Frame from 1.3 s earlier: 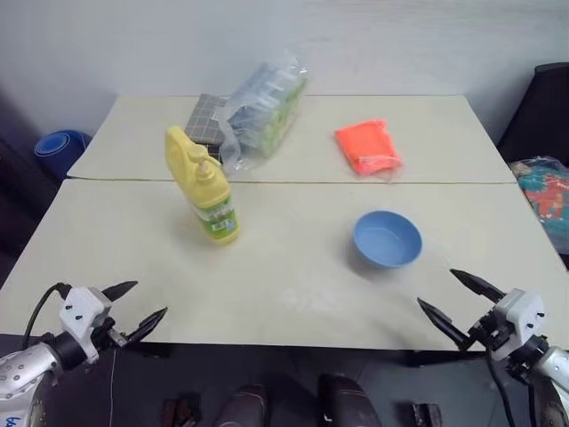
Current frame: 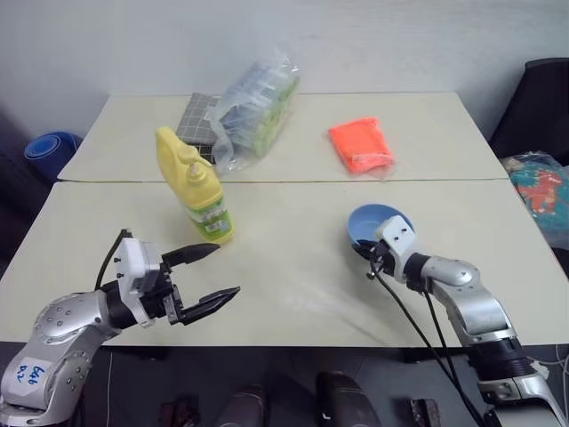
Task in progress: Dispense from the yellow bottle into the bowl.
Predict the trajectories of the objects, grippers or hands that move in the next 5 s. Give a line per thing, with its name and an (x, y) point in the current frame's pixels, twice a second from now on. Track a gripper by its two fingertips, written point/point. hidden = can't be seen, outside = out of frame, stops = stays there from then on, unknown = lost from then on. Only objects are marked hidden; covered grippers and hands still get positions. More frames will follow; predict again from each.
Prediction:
blue bowl: (380, 231) (320, 216) (263, 196) (308, 218) (343, 236) (337, 228) (331, 221) (298, 205) (234, 185) (227, 187) (220, 189)
yellow bottle pump head: (188, 156) (183, 154) (176, 153) (177, 153) (179, 152) (179, 152) (179, 152) (177, 153) (171, 155) (168, 159) (166, 165)
left gripper: (220, 246)/(240, 288) (191, 178)/(204, 202) (176, 120)/(180, 125) (205, 189)/(208, 198) (225, 246)/(231, 269) (208, 220)/(220, 249) (191, 194)/(208, 229) (180, 157)/(194, 184) (186, 118)/(189, 123) (190, 124)/(193, 128) (193, 130)/(196, 135)
right gripper: (357, 240)/(351, 246) (312, 233)/(308, 240) (268, 220)/(265, 230) (308, 241)/(306, 251) (338, 249)/(336, 268) (331, 246)/(328, 260) (323, 242)/(320, 253) (292, 231)/(290, 240) (235, 213)/(234, 225) (228, 213)/(226, 226) (221, 214)/(219, 226)

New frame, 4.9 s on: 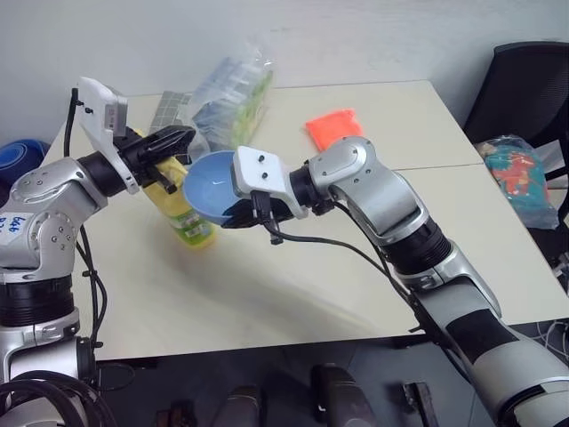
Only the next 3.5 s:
blue bowl: (222, 189) (216, 191) (217, 195) (223, 197) (246, 198) (292, 208) (361, 229) (376, 233)
yellow bottle pump head: (165, 163) (168, 173) (170, 179) (171, 178) (168, 170) (166, 165) (167, 164) (178, 162)
left gripper: (193, 128)/(196, 133) (195, 139)/(197, 143) (196, 146)/(197, 150) (190, 147)/(192, 151) (167, 146)/(169, 151) (153, 184)/(156, 189) (156, 263)/(163, 275) (164, 282)/(186, 318)
right gripper: (222, 213)/(220, 226) (218, 215)/(216, 228) (219, 218)/(217, 230) (225, 219)/(222, 232) (245, 221)/(243, 232) (288, 231)/(285, 241) (350, 247)/(347, 260) (369, 242)/(359, 286)

